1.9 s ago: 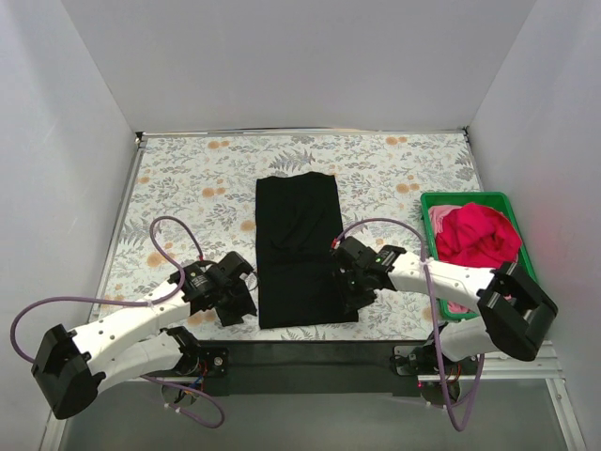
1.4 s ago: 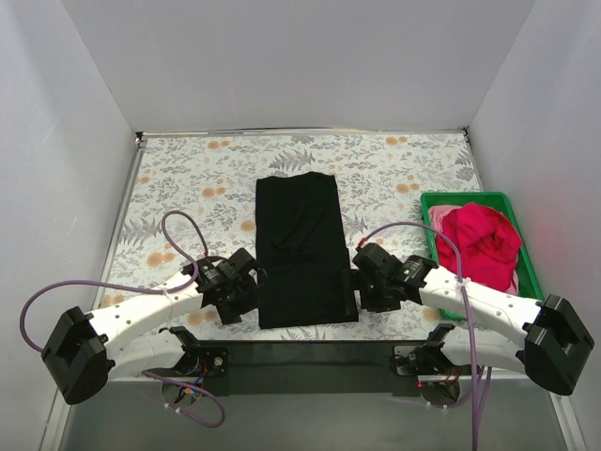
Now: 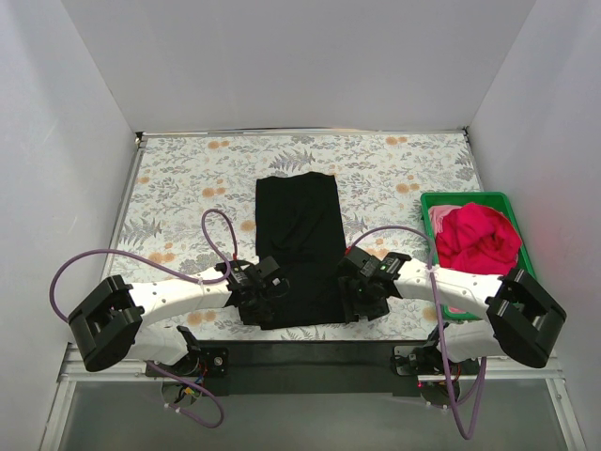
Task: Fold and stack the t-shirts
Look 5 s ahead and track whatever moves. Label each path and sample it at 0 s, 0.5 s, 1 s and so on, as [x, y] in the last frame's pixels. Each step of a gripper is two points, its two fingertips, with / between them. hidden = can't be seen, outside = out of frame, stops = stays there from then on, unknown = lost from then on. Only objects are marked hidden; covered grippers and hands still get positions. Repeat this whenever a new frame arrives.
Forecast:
black t-shirt: [302, 253] [302, 253] [302, 253] [302, 253] [303, 257] [303, 272] [303, 257] [304, 242] [303, 240] stops
robot's left gripper: [259, 323]/[268, 321] [263, 322]/[268, 321] [264, 322]/[268, 321] [264, 322]/[268, 321] [263, 323]/[267, 322] [262, 347]/[266, 346] [265, 306]/[269, 305] [257, 260]/[261, 258] [253, 242]/[256, 240] [251, 231]/[254, 229] [253, 229]/[256, 227]
robot's right gripper: [347, 321]/[366, 319] [348, 319]/[364, 317] [348, 317]/[362, 315] [348, 320]/[358, 318] [349, 321]/[351, 321] [367, 342]/[368, 342] [362, 276]/[363, 276] [353, 227]/[354, 227] [344, 208]/[345, 208] [339, 202]/[340, 202] [339, 208]/[340, 208]

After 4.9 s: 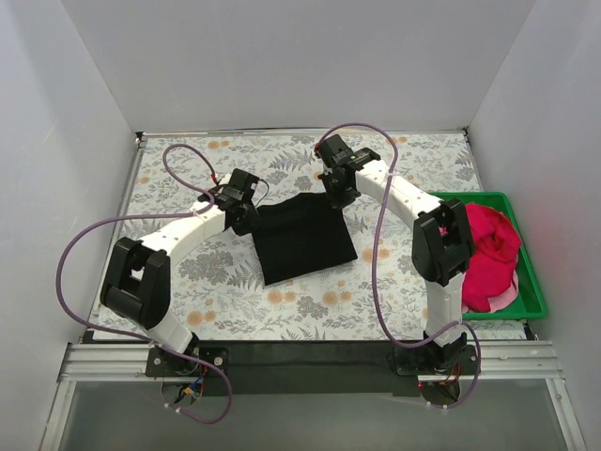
black t-shirt: [302, 236] [301, 235] [301, 234] [300, 234] [300, 234] [299, 233] [297, 230] [295, 230] [291, 232] [287, 234] [283, 236]
robot's left gripper: [253, 229]/[256, 227] [252, 228]/[255, 226] [235, 219]/[252, 212] [255, 221]/[268, 217] [245, 219]/[250, 216] [256, 198]/[263, 194] [259, 210]/[263, 206] [250, 201]/[261, 195] [267, 258]/[272, 254] [252, 259]/[256, 255] [237, 242]/[251, 233]
robot's right gripper: [339, 208]/[340, 207] [338, 209]/[339, 209] [342, 203]/[353, 200] [334, 209]/[341, 206] [329, 203]/[335, 200] [311, 180]/[316, 179] [316, 197]/[320, 198] [322, 203]/[325, 203] [312, 243]/[315, 244] [317, 234]/[321, 235] [311, 197]/[316, 196]

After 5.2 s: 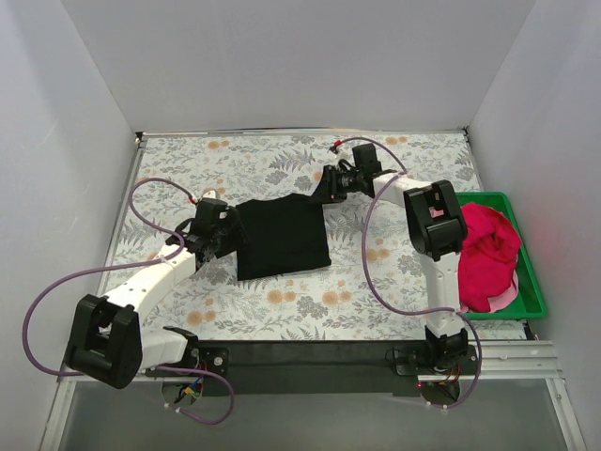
black t-shirt: [283, 236] [283, 236] [283, 236] [283, 236] [283, 236] [286, 231] [291, 223] [296, 215] [339, 195] [402, 168] [429, 164]
robot's left gripper: [235, 246]/[251, 238] [264, 253]/[281, 254] [322, 254]/[339, 270] [323, 255]/[332, 266] [322, 253]/[325, 255] [322, 249]/[325, 251] [322, 250]/[325, 251] [285, 228]/[316, 232] [235, 226]/[267, 218] [229, 247]/[261, 237] [229, 250]/[260, 240]
robot's right gripper: [308, 201]/[313, 202] [318, 203]/[326, 204] [358, 219]/[384, 224] [360, 236]/[383, 243] [344, 236]/[361, 247] [324, 233]/[337, 247] [309, 238]/[316, 246] [316, 225]/[317, 225] [384, 178]/[386, 178] [439, 168]/[441, 167] [468, 169]/[470, 169]

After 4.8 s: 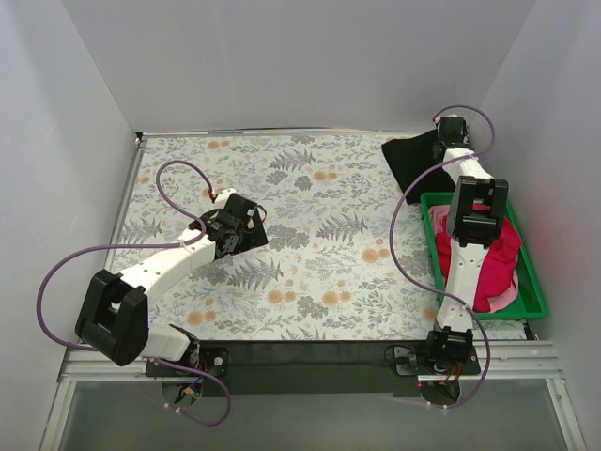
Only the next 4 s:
black t-shirt: [424, 164] [433, 164] [439, 164] [440, 164] [444, 163] stops
robot's left gripper: [229, 250]/[259, 240] [230, 251]/[261, 241] [232, 249]/[263, 238] [233, 248]/[263, 237] [231, 251]/[260, 240] [225, 250]/[256, 238] [190, 231]/[223, 211] [142, 239]/[173, 216] [143, 245]/[173, 226]
robot's right gripper: [460, 167]/[462, 166] [471, 172]/[479, 171] [469, 162]/[485, 164] [435, 176]/[444, 178] [415, 183]/[421, 185] [415, 179]/[423, 182] [457, 153]/[489, 160] [471, 218]/[519, 230] [452, 233]/[499, 237]

